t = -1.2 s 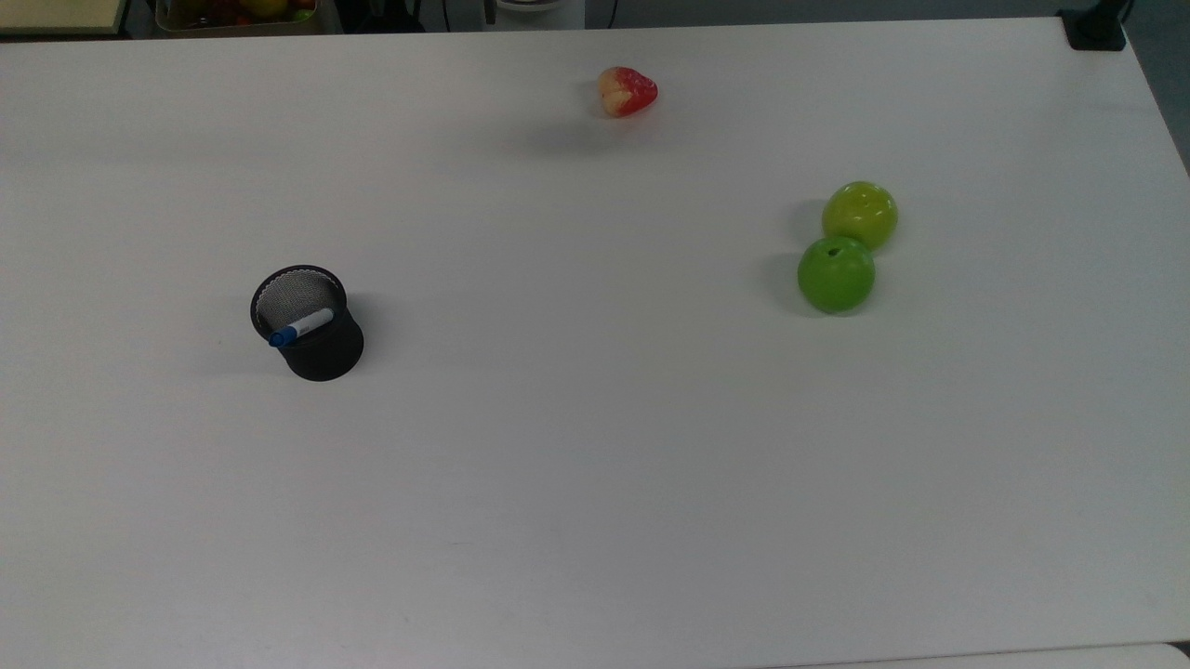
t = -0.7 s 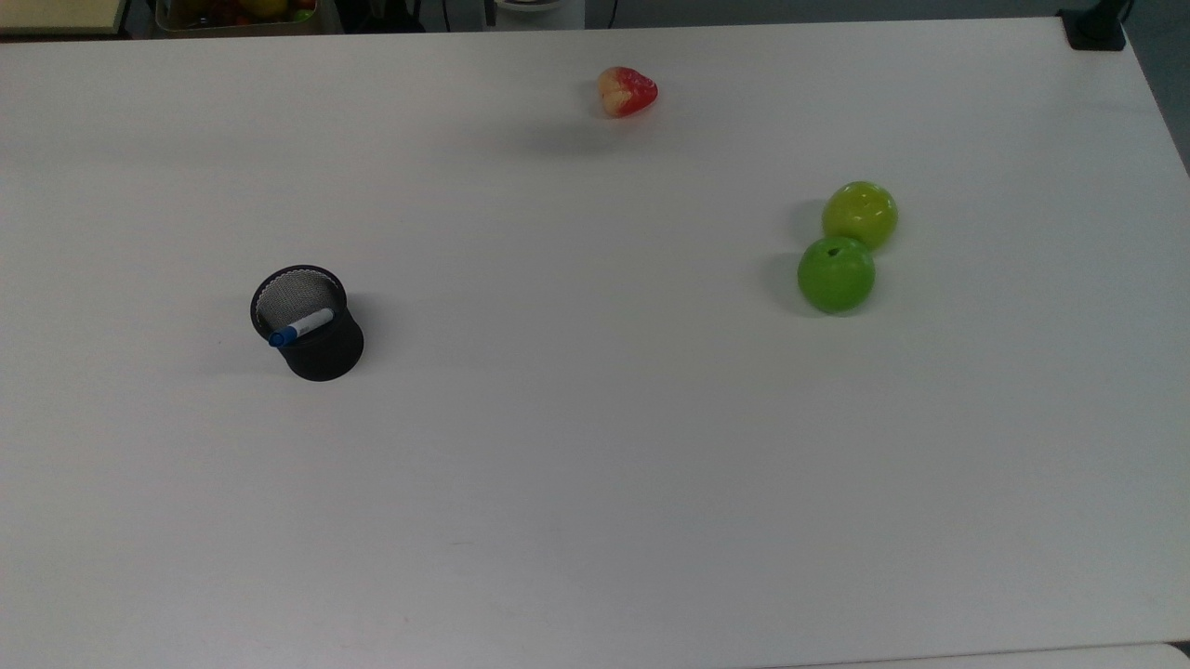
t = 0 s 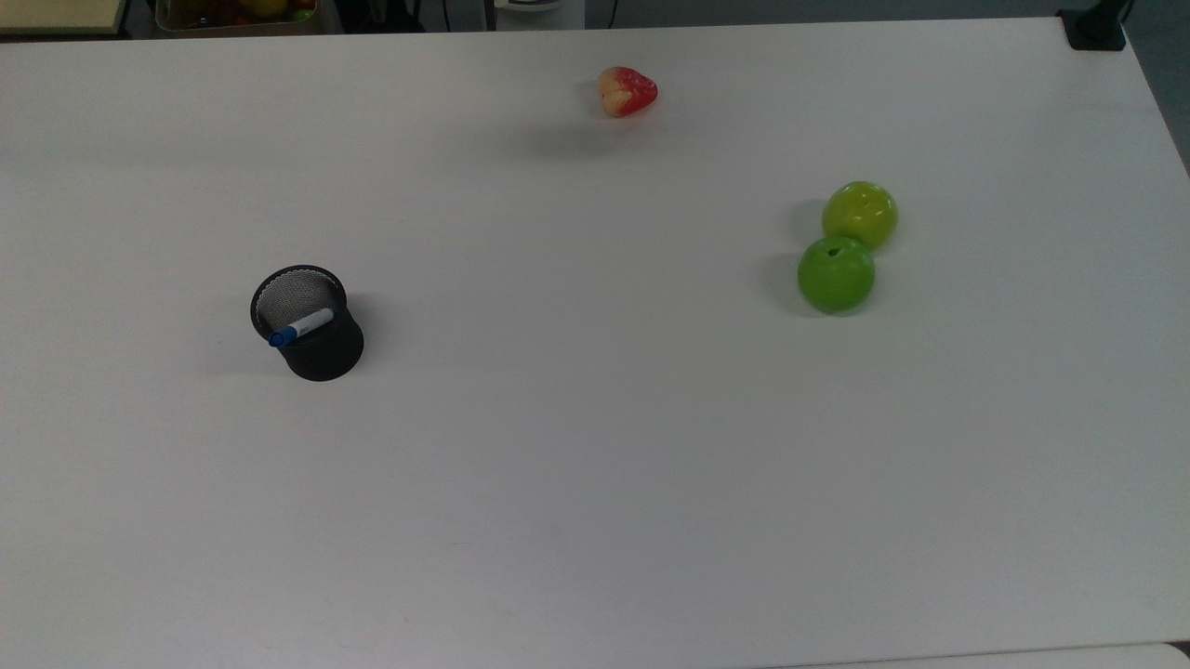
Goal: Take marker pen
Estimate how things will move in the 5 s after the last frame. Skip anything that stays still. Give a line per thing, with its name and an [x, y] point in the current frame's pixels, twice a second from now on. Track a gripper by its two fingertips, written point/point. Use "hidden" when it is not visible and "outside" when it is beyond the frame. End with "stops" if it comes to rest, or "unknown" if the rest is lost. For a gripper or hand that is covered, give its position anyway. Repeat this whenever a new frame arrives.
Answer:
gripper: [386, 15]/[487, 23] [386, 16]/[487, 24] [358, 14]/[460, 20] [259, 58]/[361, 66] [217, 165]/[320, 177] [204, 256]/[302, 273] [220, 318]/[307, 338] [243, 340]/[297, 353] [262, 348]/[285, 353] [265, 349]/[282, 353] [257, 345]/[274, 349]

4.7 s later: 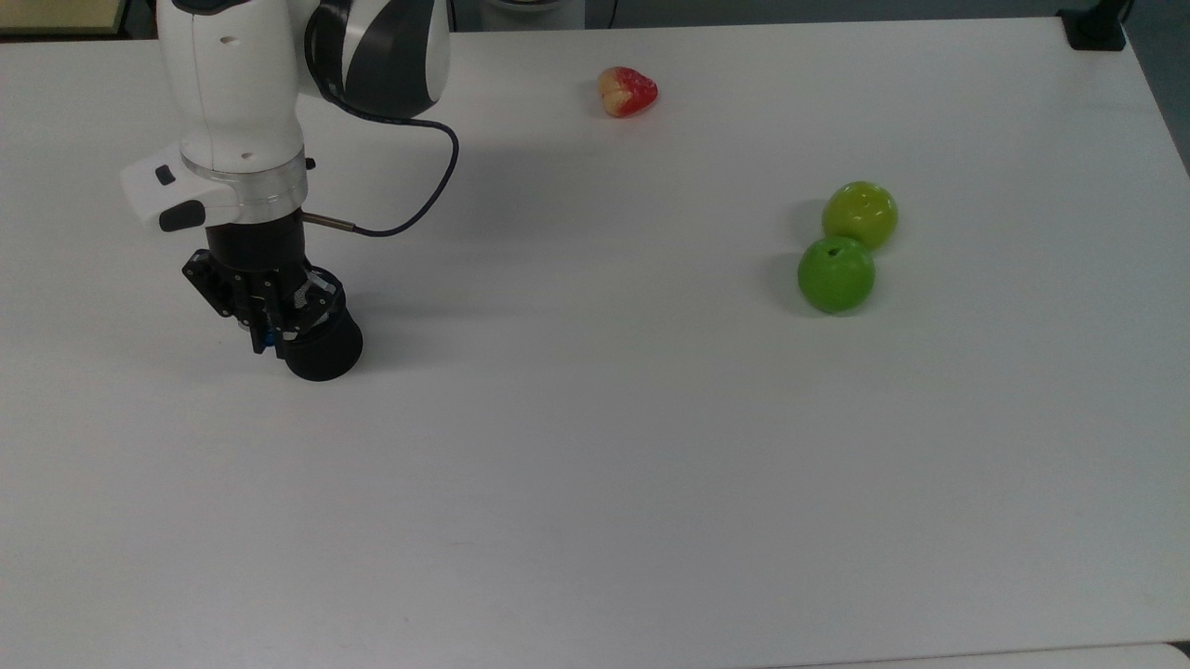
white marker pen with blue cap: [299, 327] [279, 314] [248, 275] [309, 263] [471, 233] [548, 229] [572, 235] [579, 249] [644, 267] [708, 273] [755, 272]
gripper: [265, 349]/[281, 352] [245, 336]/[262, 340] [208, 283]/[228, 288] [265, 273]/[286, 277] [454, 247]/[473, 247] [544, 262]/[561, 263] [568, 279]/[584, 279] [574, 283]/[591, 283] [541, 277]/[622, 277] [529, 273]/[615, 274] [432, 150]/[528, 161]

